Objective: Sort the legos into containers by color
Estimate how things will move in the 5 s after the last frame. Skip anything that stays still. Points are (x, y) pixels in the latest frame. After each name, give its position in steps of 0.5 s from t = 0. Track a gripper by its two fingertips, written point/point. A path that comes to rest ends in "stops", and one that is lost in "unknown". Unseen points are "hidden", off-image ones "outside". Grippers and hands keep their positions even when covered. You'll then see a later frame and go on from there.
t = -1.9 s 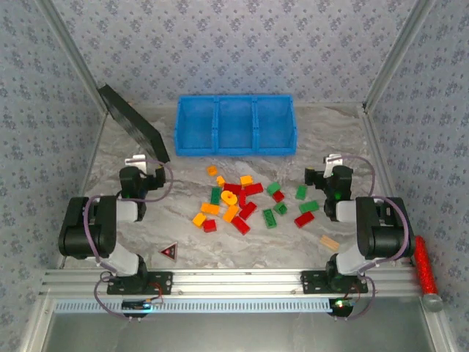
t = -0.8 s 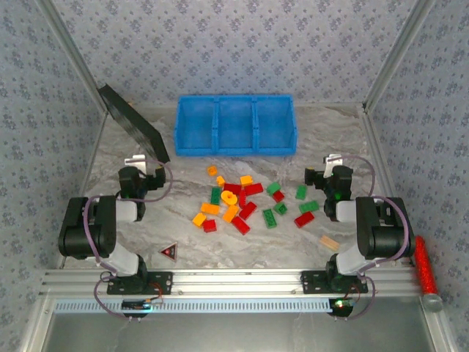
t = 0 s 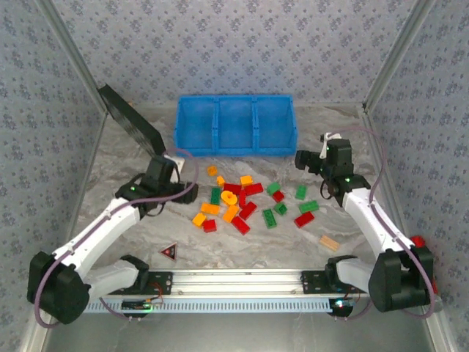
small orange square brick: (199, 219) hidden hidden hidden hidden hidden hidden hidden (200, 142) stops
green rectangular brick: (301, 192) (301, 192) (301, 192) (301, 192) hidden (301, 192) (301, 192) (301, 192) (301, 192) (301, 180) (284, 125)
robot's left gripper: (170, 184)/(193, 188) (179, 221)/(200, 224) (187, 218)/(207, 220) (190, 221)/(203, 222) (192, 223)/(199, 223) (200, 164)/(207, 165) (197, 135)/(204, 136) (193, 142)/(203, 143) (190, 138)/(204, 139) (179, 160)/(196, 162) (181, 200)/(198, 197)
robot's right gripper: (302, 154)/(328, 158) (288, 180)/(313, 186) (291, 188)/(314, 198) (291, 189)/(315, 199) (292, 194)/(316, 204) (297, 193)/(320, 205) (298, 184)/(321, 192) (294, 184)/(313, 190) (295, 188)/(306, 191) (297, 176)/(304, 177) (279, 121)/(286, 121)

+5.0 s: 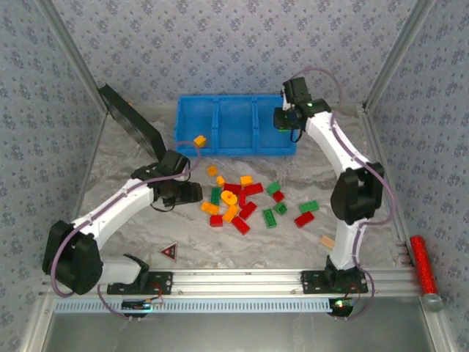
green rectangular brick: (284, 125) (276, 132) (272, 136) (271, 138) stops
long orange brick: (210, 208) (210, 208) (209, 208) (209, 209) (208, 209) (205, 196) (203, 189) hidden hidden (199, 137) (199, 137)
robot's left gripper: (180, 200)/(198, 197) (190, 207)/(206, 200) (200, 208)/(217, 201) (201, 214)/(218, 210) (201, 215)/(214, 212) (205, 208)/(212, 207) (199, 165)/(204, 164) (192, 131)/(197, 130) (192, 135)/(199, 133) (187, 129)/(200, 126) (174, 148)/(190, 146)
robot's right gripper: (279, 121)/(286, 121) (269, 128)/(275, 127) (267, 134)/(277, 133) (265, 133)/(276, 133) (267, 132)/(280, 131) (278, 164)/(293, 163) (249, 208)/(264, 203) (237, 223)/(251, 215) (236, 230)/(250, 221) (242, 228)/(249, 223) (247, 215)/(253, 211)

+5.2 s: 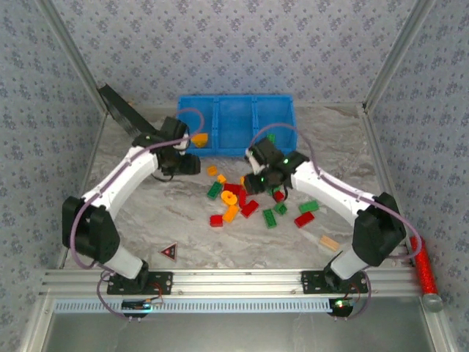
long orange brick: (230, 213) (230, 213) (230, 213) (230, 213) (230, 213) (231, 211) (234, 191) (229, 140) (200, 132) (194, 132) (194, 133)
robot's left gripper: (179, 170)/(195, 169) (193, 202)/(208, 201) (202, 202)/(217, 202) (213, 200)/(228, 202) (224, 209)/(238, 214) (228, 214)/(236, 216) (240, 184)/(247, 186) (224, 136)/(231, 137) (187, 126)/(193, 125) (190, 134)/(196, 133) (189, 133)/(202, 131)
robot's right gripper: (249, 188)/(256, 185) (234, 144)/(240, 141) (229, 143)/(236, 140) (225, 144)/(237, 139) (232, 131)/(245, 126) (261, 153)/(276, 151) (274, 208)/(290, 209) (264, 220)/(281, 220) (264, 221)/(281, 220) (265, 220)/(276, 219) (265, 219)/(272, 218)

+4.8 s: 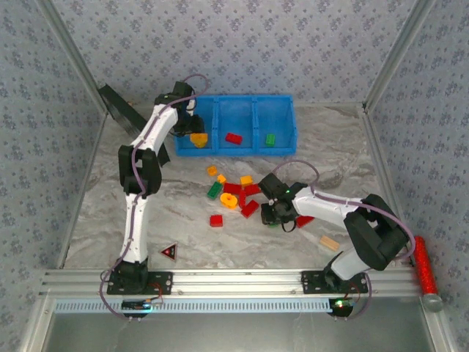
long green brick: (271, 218) hidden hidden hidden hidden hidden (283, 140) hidden (283, 140) stops
orange ring-shaped brick: (229, 200) (229, 200) (229, 200) (229, 200) (229, 200) (229, 200) (229, 200) (229, 200) (227, 202) (220, 188) (211, 163)
robot's left gripper: (189, 134)/(199, 132) (190, 118)/(204, 117) (178, 157)/(195, 157) (176, 196)/(193, 194) (186, 201)/(202, 200) (206, 200)/(223, 198) (217, 204)/(235, 200) (221, 202)/(238, 195) (220, 205)/(232, 200) (218, 207)/(228, 204) (213, 165)/(223, 162)
robot's right gripper: (267, 219)/(274, 219) (274, 200)/(281, 200) (287, 146)/(294, 146) (275, 126)/(281, 126) (269, 134)/(277, 134) (266, 136)/(279, 135) (260, 132)/(276, 129) (269, 149)/(285, 146) (273, 146)/(289, 143) (280, 173)/(297, 172) (292, 206)/(308, 217)

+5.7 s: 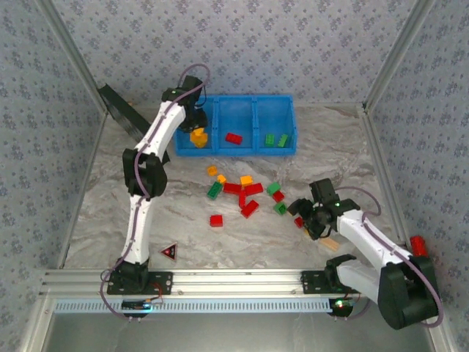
orange ring-shaped brick: (198, 128) (200, 124) (202, 119) stops
long red brick: (304, 219) (303, 218) (302, 217) (302, 216) (302, 215) (302, 215) (302, 217) (288, 171) hidden hidden hidden
robot's left gripper: (192, 129)/(201, 126) (185, 129)/(197, 125) (183, 126)/(200, 120) (168, 116)/(188, 111) (164, 131)/(184, 126) (162, 127)/(183, 122) (162, 134)/(183, 129) (162, 163)/(183, 159) (182, 188)/(203, 184) (200, 209)/(221, 208) (207, 220)/(228, 220)
robot's right gripper: (291, 213)/(304, 230) (288, 210)/(302, 226) (290, 212)/(302, 224) (293, 216)/(301, 224) (290, 217)/(304, 227) (293, 208)/(307, 220) (299, 215)/(305, 220) (285, 178)/(293, 180) (243, 129)/(250, 127) (232, 139)/(238, 136) (228, 144)/(239, 139)

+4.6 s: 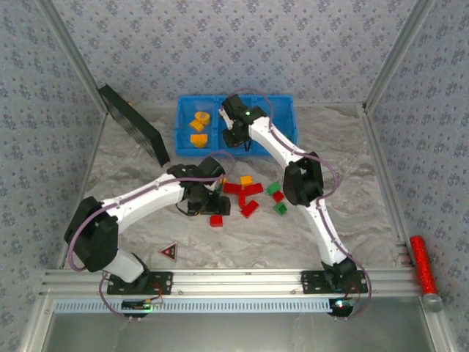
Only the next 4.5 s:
small red square brick: (216, 221) (216, 221) (217, 219) (218, 215) hidden hidden hidden (236, 142) stops
long green brick: hidden hidden (306, 202) (306, 202) (306, 202) (306, 202) (307, 202) (311, 208) (313, 211) (303, 165)
robot's left gripper: (203, 213)/(224, 213) (207, 221)/(227, 221) (212, 225)/(224, 225) (218, 209)/(228, 210) (225, 148)/(235, 148) (225, 133)/(234, 134) (226, 139)/(236, 140) (226, 140)/(239, 141) (221, 130)/(237, 131) (206, 152)/(222, 155)
robot's right gripper: (231, 141)/(238, 138) (229, 145)/(240, 140) (262, 143)/(280, 140) (300, 191)/(321, 201) (304, 201)/(321, 218) (307, 198)/(319, 217) (305, 196)/(316, 213) (308, 205)/(315, 214) (310, 209)/(314, 212) (299, 161)/(305, 163)

